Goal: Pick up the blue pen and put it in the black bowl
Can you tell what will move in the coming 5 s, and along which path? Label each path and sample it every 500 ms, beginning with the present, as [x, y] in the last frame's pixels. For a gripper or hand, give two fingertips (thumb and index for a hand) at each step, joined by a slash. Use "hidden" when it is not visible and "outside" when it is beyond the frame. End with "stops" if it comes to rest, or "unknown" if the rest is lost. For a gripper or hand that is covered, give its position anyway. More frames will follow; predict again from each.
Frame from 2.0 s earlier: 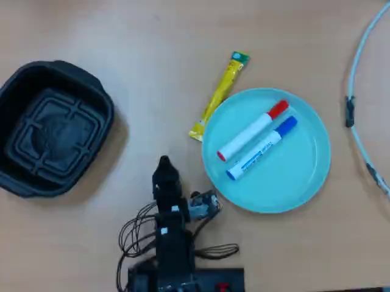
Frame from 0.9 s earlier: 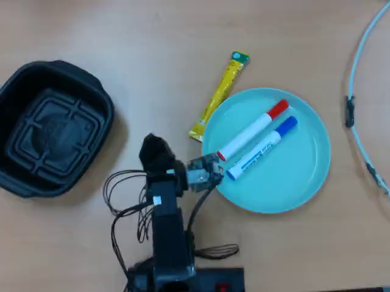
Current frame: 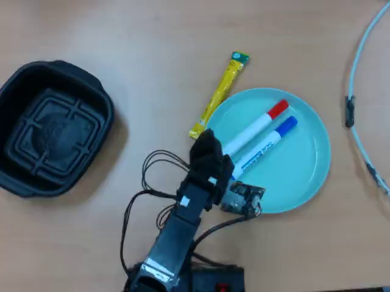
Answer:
blue-capped marker pen: [262, 148] [262, 148] [262, 148] [262, 148] [261, 147] [265, 149] [261, 148] [256, 146] [249, 144] [238, 143] [227, 141]
gripper: [211, 132]/[221, 152] [250, 142]/[254, 164] [248, 149]/[253, 170] [246, 146]/[253, 166] [241, 147]/[248, 165] [246, 151]/[251, 164] [250, 156]/[253, 165] [250, 160]/[251, 169] [242, 142]/[243, 151] [236, 128]/[238, 138] [220, 132]/[222, 142]

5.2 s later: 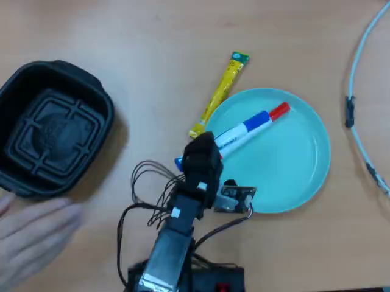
blue-capped marker pen: [222, 141] [197, 129] [172, 117] [146, 106] [135, 127] [142, 114] [135, 128] [139, 119] stops
human hand: [12, 196]/[68, 201] [39, 183]/[88, 185] [65, 170]/[107, 169] [91, 157]/[127, 152] outside outside outside outside outside outside outside
gripper: [210, 134]/[213, 144] [196, 132]/[200, 141] [196, 134]/[199, 143] [199, 143]/[199, 143] [174, 144]/[174, 144] [170, 154]/[170, 154] [174, 149]/[174, 149] [157, 112]/[157, 112] [143, 111]/[137, 119] [154, 108]/[135, 128] [155, 112]/[136, 130]

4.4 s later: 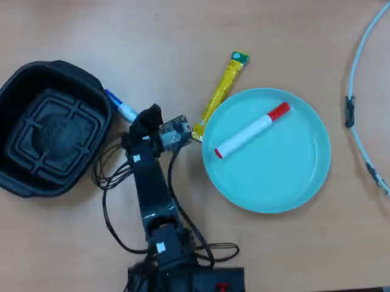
blue-capped marker pen: [138, 120] [138, 120] [138, 120] [138, 122] [147, 128] [157, 134] [166, 133] [176, 123] [162, 109] [116, 127] [80, 147]
gripper: [153, 108]/[134, 128] [155, 110]/[137, 129] [150, 119]/[134, 129] [144, 126]/[136, 131] [156, 125]/[149, 131] [159, 126]/[154, 133] [164, 118]/[161, 126] [170, 109]/[166, 119] [163, 94]/[161, 103] [102, 115]/[104, 125] [67, 140]/[71, 150]

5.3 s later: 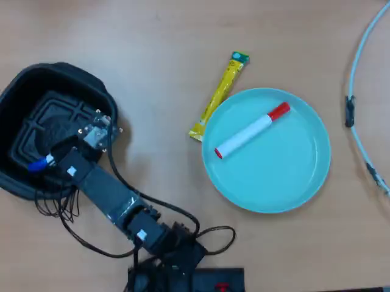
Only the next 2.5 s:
gripper: [62, 143]/[67, 151] [31, 118]/[38, 132] [35, 107]/[48, 132] [93, 85]/[101, 111] [159, 115]/[162, 140] [184, 133]/[182, 156]

